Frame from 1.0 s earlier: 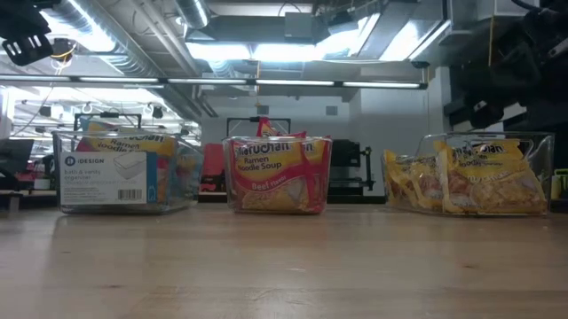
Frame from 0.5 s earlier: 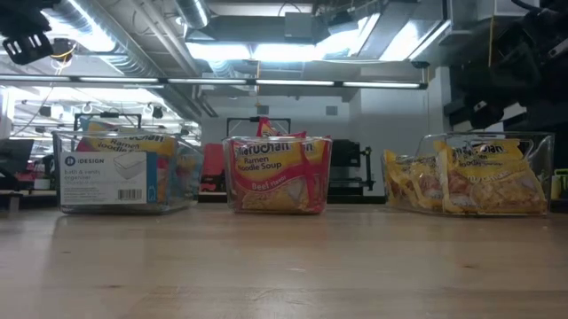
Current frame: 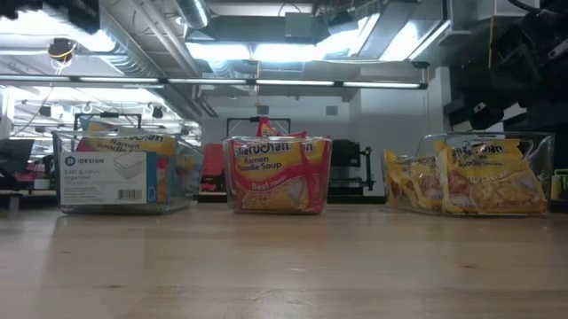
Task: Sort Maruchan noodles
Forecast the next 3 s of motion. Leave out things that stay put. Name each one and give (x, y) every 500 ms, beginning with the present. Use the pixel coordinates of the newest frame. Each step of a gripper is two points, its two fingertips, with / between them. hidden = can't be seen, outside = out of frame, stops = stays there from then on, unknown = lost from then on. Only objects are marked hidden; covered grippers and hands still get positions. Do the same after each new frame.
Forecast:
robot's left gripper: outside (105, 2)/outside (125, 49)/(123, 47) (142, 63)/(140, 62) stops

